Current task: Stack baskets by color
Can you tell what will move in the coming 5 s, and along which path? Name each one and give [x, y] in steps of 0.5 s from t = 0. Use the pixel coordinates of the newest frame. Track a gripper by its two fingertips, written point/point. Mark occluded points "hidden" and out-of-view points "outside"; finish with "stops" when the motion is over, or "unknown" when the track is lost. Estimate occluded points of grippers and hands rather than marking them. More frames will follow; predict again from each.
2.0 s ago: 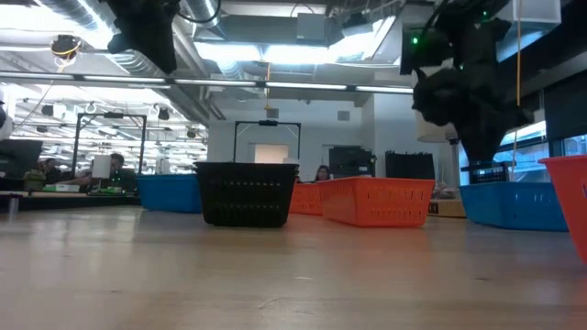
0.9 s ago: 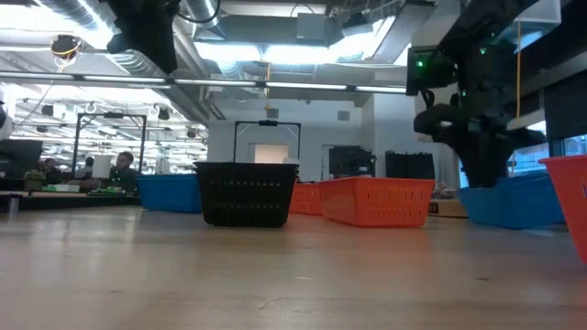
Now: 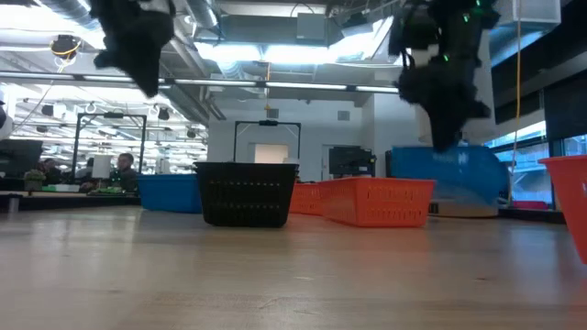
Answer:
blue plastic basket: [449, 176] [372, 116] [349, 111] [321, 96] [277, 92] [227, 105] [214, 110] [213, 115] [210, 126] [206, 135] [202, 143]
robot's left gripper: [154, 95]/[157, 94] [171, 144]/[176, 145] [174, 191]/[178, 191] [182, 183]/[185, 182] [141, 82]/[145, 82] [121, 54]/[123, 53] [122, 56]/[124, 55] [119, 127]/[117, 128] [119, 129]/[118, 127] [128, 84]/[128, 82] [122, 53]/[122, 51]
robot's right gripper: [436, 152]/[437, 152] [378, 90]/[378, 90] [354, 88]/[355, 88] [334, 75]/[334, 75] [279, 56]/[279, 56] [223, 76]/[223, 76] [218, 82]/[218, 82] [223, 85]/[223, 85] [228, 90]/[228, 90] [211, 107]/[211, 107] [205, 107]/[208, 109]

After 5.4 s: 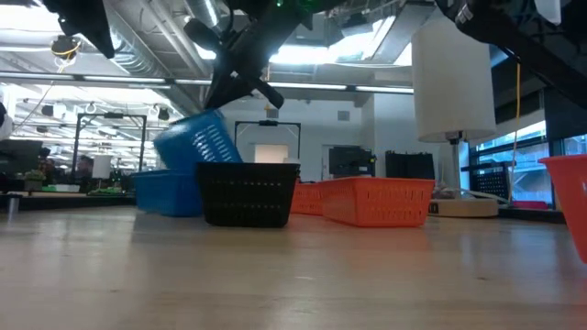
blue plastic basket: [199, 148] [180, 186] stops
red plastic basket: [325, 199] [325, 199] [325, 199] [325, 199] [325, 199] [325, 199] [325, 196] [331, 156] [337, 126] [343, 122] [350, 129]
robot's right gripper: [204, 109]/[206, 110] [210, 99]/[210, 99] [291, 115]/[294, 116] [299, 132]/[302, 133] [300, 138]/[307, 141] [301, 177]/[310, 180] [303, 198]/[308, 200] [318, 152]/[318, 152] [317, 112]/[318, 112] [319, 109]/[320, 109] [364, 121]/[364, 121]

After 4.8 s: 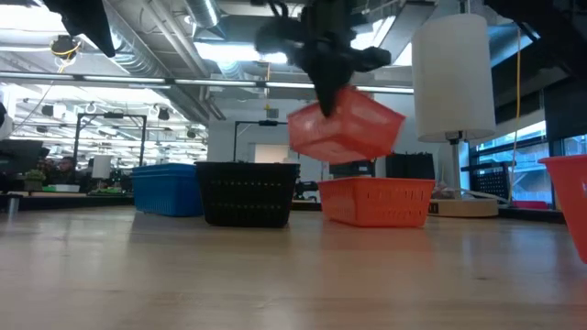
red plastic basket: [346, 126] [357, 133] [367, 141] [377, 152] [384, 180] [388, 196] stops
red plastic basket: [376, 202] [376, 202] [376, 202] [377, 202] [384, 202] stops
robot's right gripper: [328, 116]/[328, 116] [369, 125]/[370, 125] [351, 135]/[352, 135] [349, 136]/[350, 136] [371, 169]/[380, 170] [367, 130]/[375, 132] [444, 65]/[440, 71] [490, 41]/[487, 48] [523, 16]/[515, 25] [578, 78]/[544, 95] outside/[568, 150]

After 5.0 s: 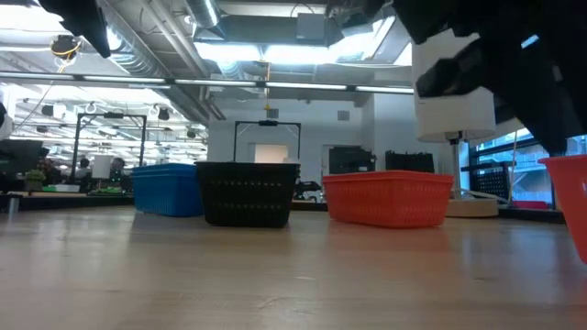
red plastic basket: [572, 208] [564, 208] [507, 157] [400, 65] [347, 54] [364, 93] [378, 129] [379, 152] stops
robot's right gripper: outside/[568, 150] outside [514, 204]/[513, 204] [360, 98]/[360, 98] [345, 91]/[345, 91] [370, 121]/[370, 121] [375, 138]/[375, 138] [380, 159]/[380, 159] stops

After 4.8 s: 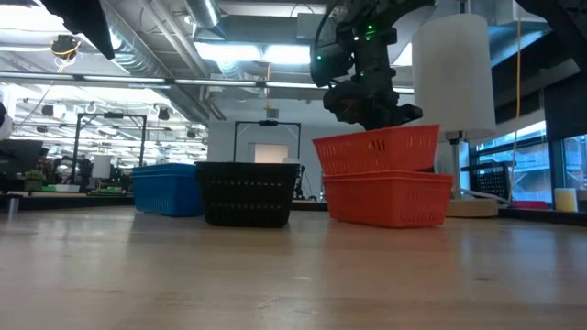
red plastic basket: [377, 153] [378, 153] [384, 168] [387, 187] stops
robot's left gripper: [116, 57]/[114, 55] [116, 57]/[114, 55] [116, 57]/[114, 55] [116, 57]/[114, 55] [111, 55]/[109, 52] [103, 4]/[103, 4] outside outside outside outside outside
robot's right gripper: [382, 159]/[382, 159] [384, 158]/[384, 158] [379, 158]/[387, 159] [386, 141]/[395, 143] [371, 133]/[375, 136] [338, 22]/[338, 22] outside outside outside outside [499, 0]/[499, 0]

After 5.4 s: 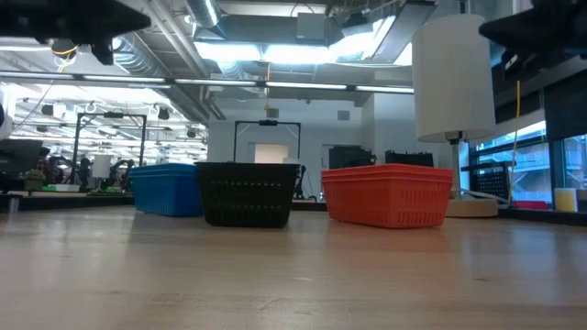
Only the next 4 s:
robot's left gripper: [150, 19]/[150, 18] [161, 70]/[161, 70] [162, 75]/[162, 75] stops
robot's right gripper: [481, 26]/[481, 26] [469, 55]/[469, 55] [478, 72]/[478, 72] [484, 68]/[483, 68] stops

